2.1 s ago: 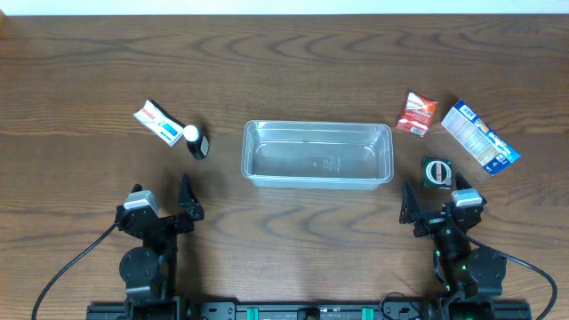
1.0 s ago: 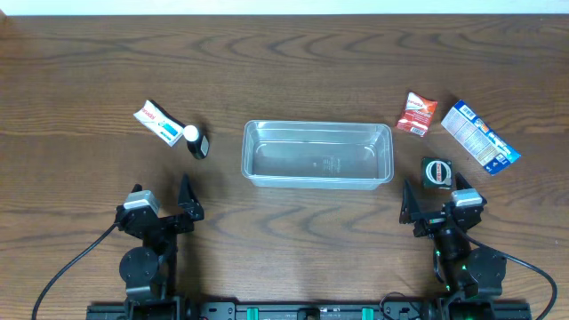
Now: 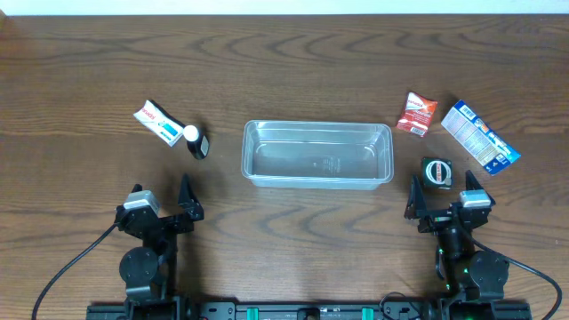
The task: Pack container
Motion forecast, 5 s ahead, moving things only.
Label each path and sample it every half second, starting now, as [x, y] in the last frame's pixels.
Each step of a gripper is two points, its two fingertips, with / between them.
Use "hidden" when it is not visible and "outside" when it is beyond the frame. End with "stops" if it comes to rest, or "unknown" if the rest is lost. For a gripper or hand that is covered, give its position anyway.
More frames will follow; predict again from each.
blue KoolFever box: [481, 137] [481, 137] [481, 137] [481, 137] [480, 137] [478, 138] [479, 133] [457, 104] [379, 107] [349, 143] [341, 145]
robot's right gripper: [417, 176]/[466, 172] [430, 159]/[485, 154] [451, 97]/[503, 96] [454, 121]/[499, 120] [471, 135]/[503, 133] [477, 132]/[490, 132] [483, 132]/[483, 132] [471, 87]/[471, 87] [374, 124]/[374, 124] [346, 139]/[346, 139] [338, 142]/[338, 142]

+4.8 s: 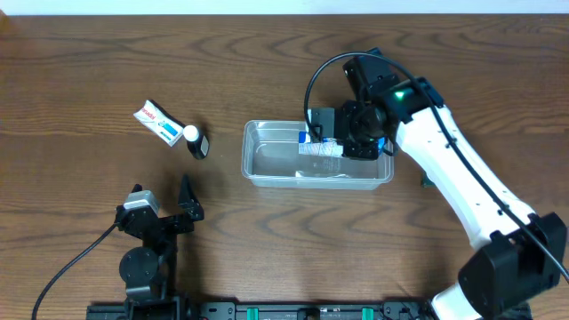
blue KoolFever box: [342, 145] [339, 146] [336, 146] [334, 148] [334, 156] [334, 159] stops
robot's right gripper: [340, 142]/[340, 142] [336, 144]/[336, 144] [333, 144]/[333, 144] [332, 146]/[332, 146] [331, 162]/[331, 155] [336, 169]/[336, 151] [334, 156]/[335, 132] [324, 169]/[326, 135] [288, 171]/[289, 140] [269, 128]/[269, 128] [278, 144]/[278, 144]

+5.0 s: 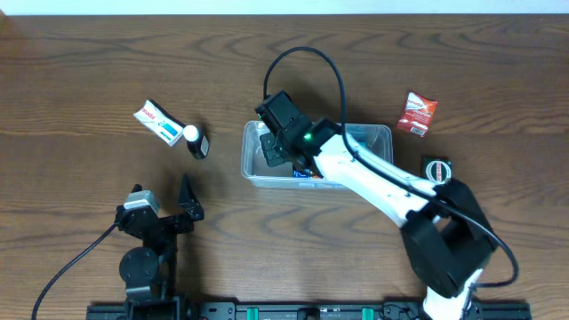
robot's right gripper: [278, 144]/[278, 144] [288, 152]/[288, 152] [290, 152]/[290, 152] [283, 159]/[283, 159] [284, 163]/[284, 163] [285, 163]/[285, 163] [290, 138]/[303, 132] [386, 81]/[428, 88] [410, 91]/[448, 105] [415, 106]/[433, 114] [409, 104]/[436, 114]

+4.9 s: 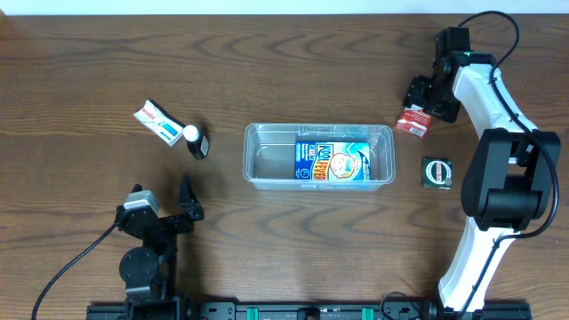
red medicine packet: [416, 116] [411, 116] [410, 117] [406, 87] [343, 88] [285, 140] [278, 158] [277, 160] [277, 161] [280, 161] [282, 162]
robot's right gripper: [410, 104]/[437, 115] [402, 108]/[426, 116] [405, 110]/[423, 116] [399, 85]/[418, 91] [341, 77]/[360, 77] [271, 144]/[289, 139] [269, 154]/[287, 152] [272, 153]/[290, 153] [270, 161]/[288, 161] [275, 161]/[293, 162] [273, 161]/[299, 163]

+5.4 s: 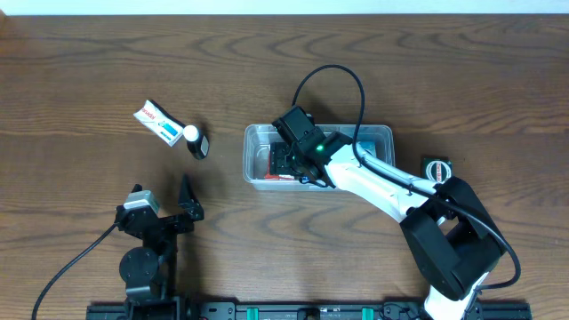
robot's right gripper: [272, 161]/[299, 163] [269, 159]/[298, 160] [270, 159]/[296, 160] [271, 160]/[297, 160] [274, 161]/[295, 161] [277, 162]/[295, 162] [282, 167]/[299, 167] [285, 167]/[304, 168] [283, 163]/[305, 162] [275, 155]/[297, 150] [276, 167]/[298, 162]

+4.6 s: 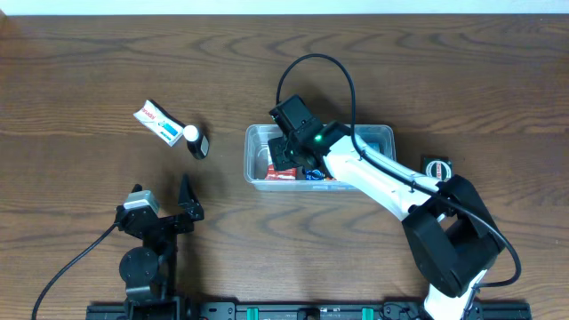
small dark green box: [437, 172] [437, 172] [437, 172] [437, 172] [437, 172] [437, 172] [437, 172] [435, 175] [427, 150] [402, 114] [299, 132]
robot's right gripper: [273, 155]/[295, 150] [275, 162]/[299, 158] [411, 119]/[439, 131] [463, 134]/[492, 155] [445, 143]/[471, 163] [430, 153]/[463, 166] [417, 169]/[452, 176] [423, 170]/[446, 176] [419, 148]/[442, 155] [390, 106]/[410, 111] [274, 126]/[298, 122]

